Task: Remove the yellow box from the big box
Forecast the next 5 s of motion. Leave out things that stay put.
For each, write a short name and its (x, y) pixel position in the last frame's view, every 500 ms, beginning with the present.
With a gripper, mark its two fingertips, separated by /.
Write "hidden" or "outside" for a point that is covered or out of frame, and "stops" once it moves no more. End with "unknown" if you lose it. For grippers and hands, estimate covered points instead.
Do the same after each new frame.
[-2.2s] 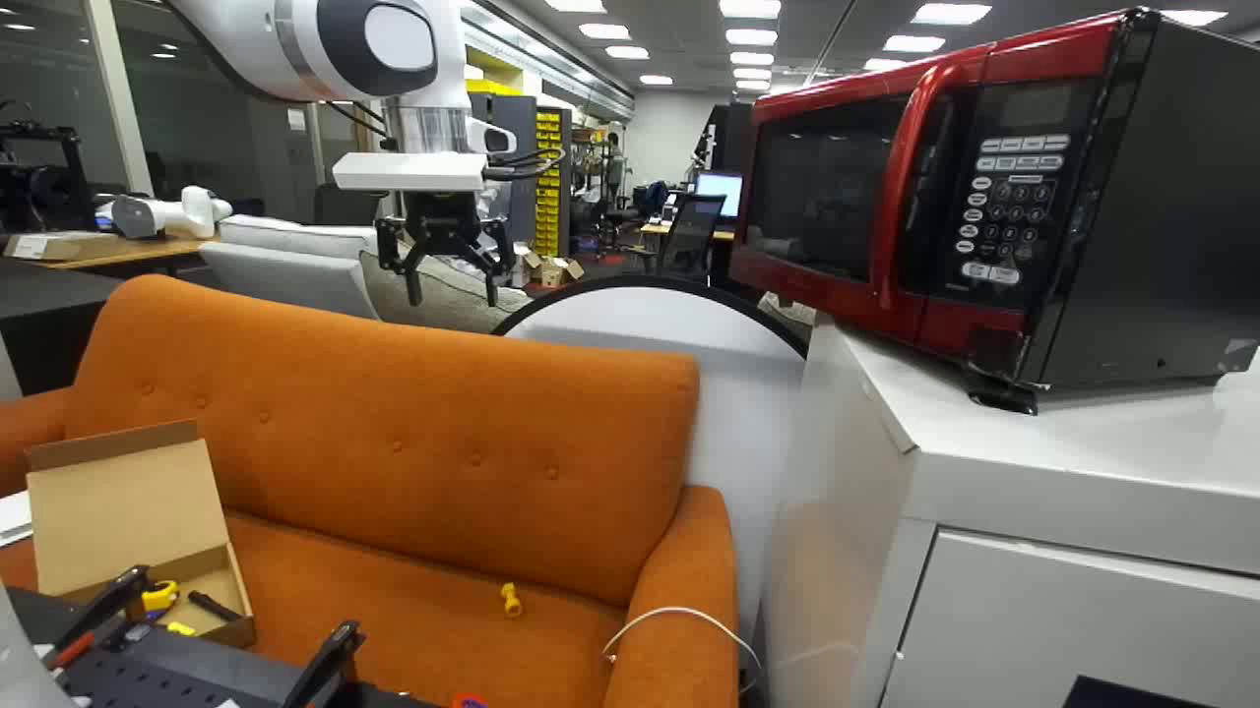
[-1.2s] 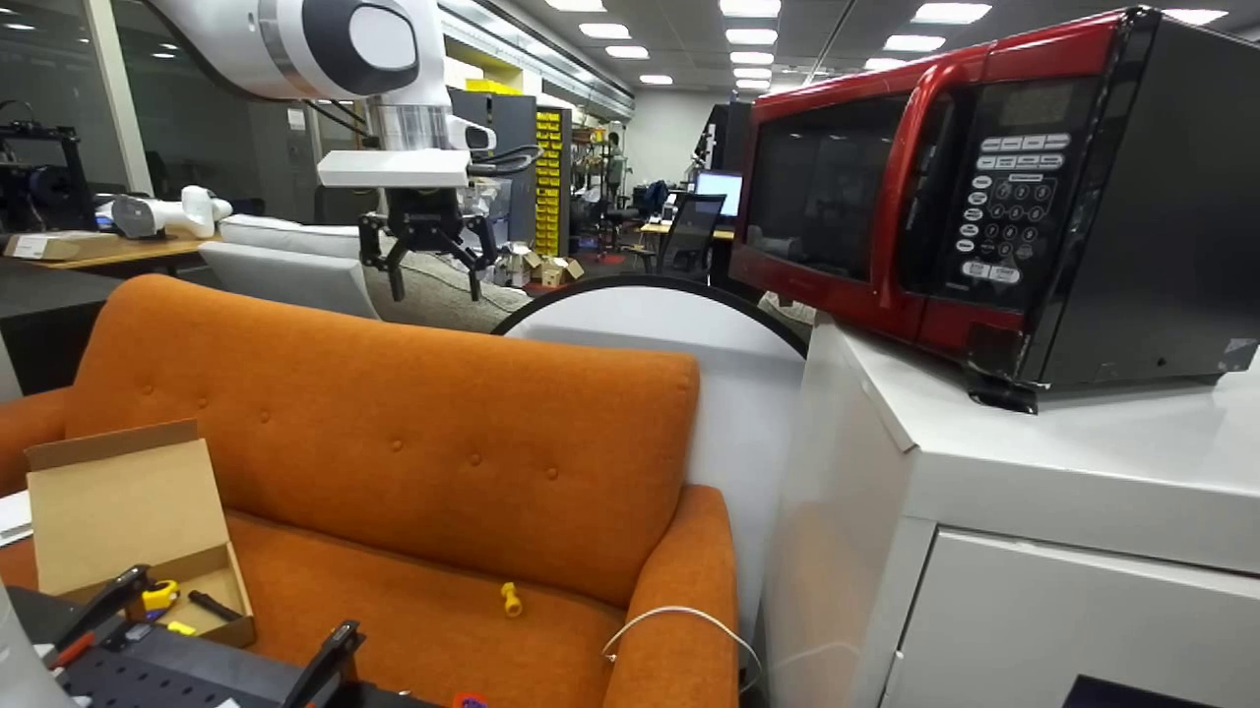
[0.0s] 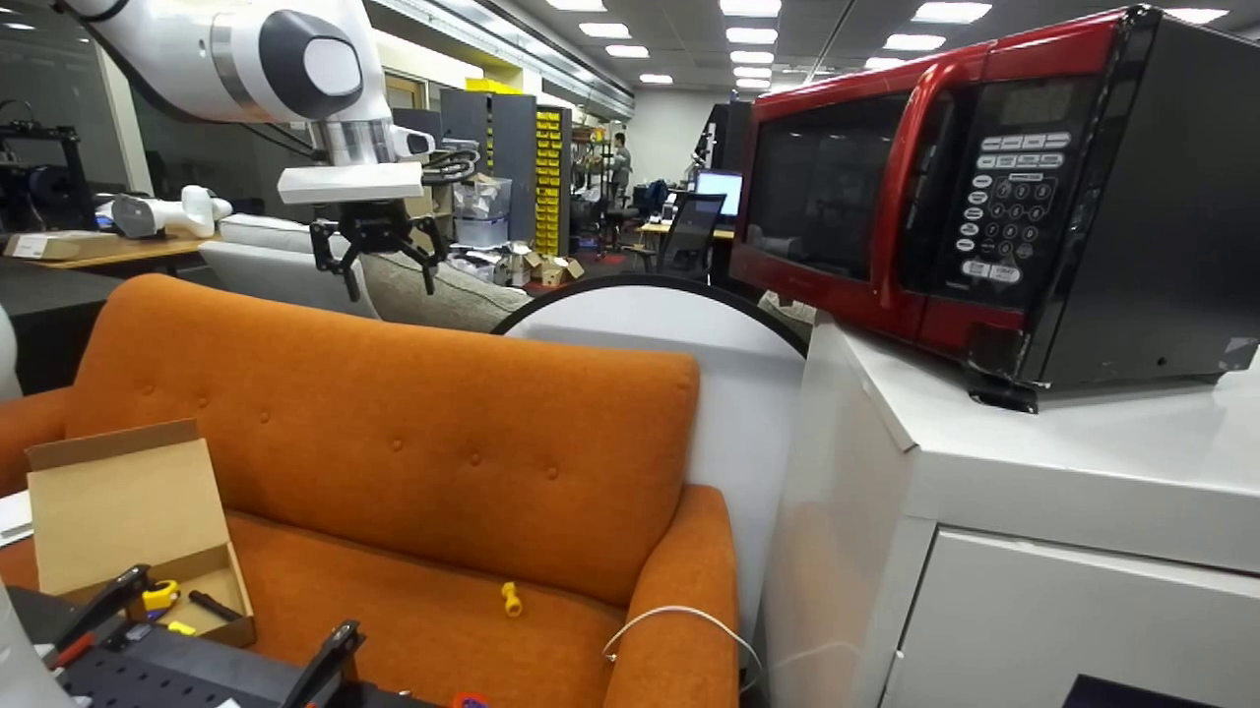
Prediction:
gripper: (428, 292)/(360, 299) (336, 326)/(267, 337) (311, 361)/(245, 374) (310, 360)/(245, 373) (272, 374)/(209, 393) (248, 408)/(195, 433) (249, 411)/(197, 436) (224, 438)/(168, 463) (214, 516)/(157, 541) (207, 546)/(151, 570) (201, 562)/(143, 587)

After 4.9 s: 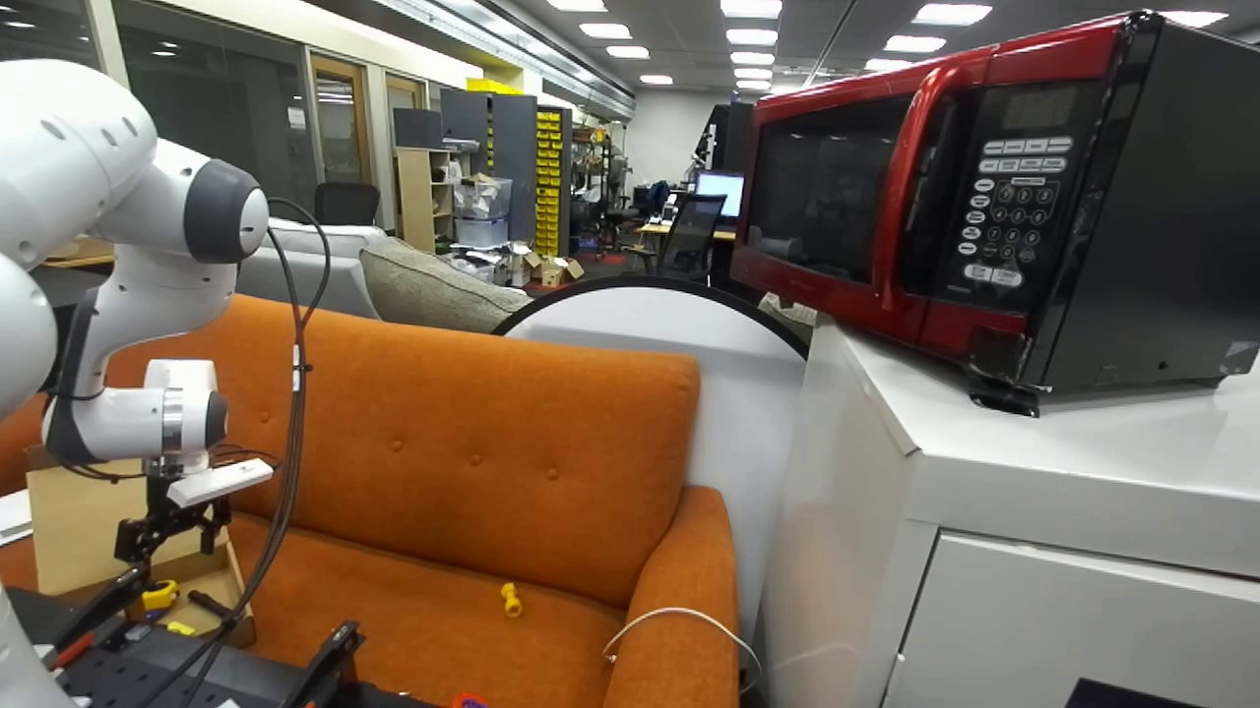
small yellow box: (179, 633) (179, 633) (179, 633) (179, 633) (179, 633) (180, 633) (183, 632) (187, 621) (187, 597) (215, 579) (274, 569)
gripper: (206, 548)/(150, 573) (180, 605)/(118, 633) (184, 606)/(124, 634) (187, 614)/(127, 643) (193, 617)/(134, 645) (199, 621)/(140, 650) (201, 622)/(161, 642) (199, 622)/(165, 639) (173, 609)/(141, 628) (238, 538)/(209, 557) (308, 540)/(277, 558)

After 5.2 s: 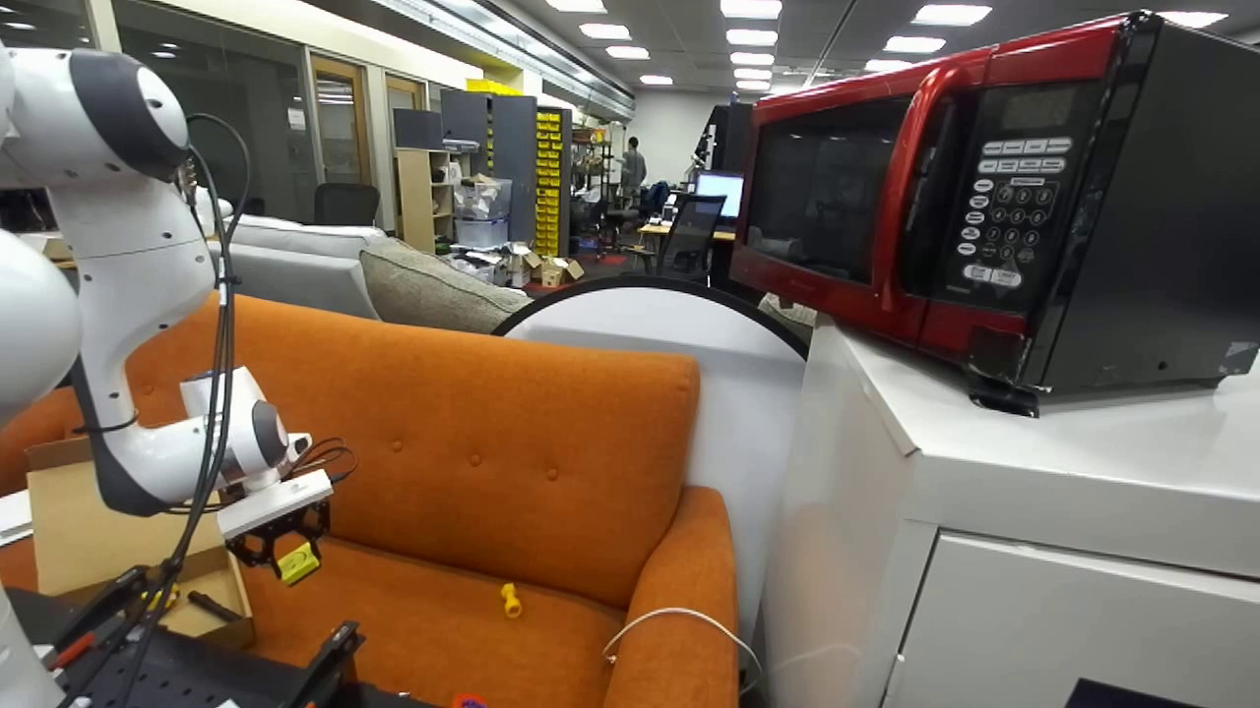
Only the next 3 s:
small yellow box: (297, 564) (302, 589) (304, 609) (303, 622) stops
gripper: (315, 552)/(282, 569) (327, 581)/(293, 594) (323, 599)/(289, 612) (326, 612)/(293, 623) (326, 612)/(280, 627) (328, 600)/(269, 620) (321, 565)/(262, 586)

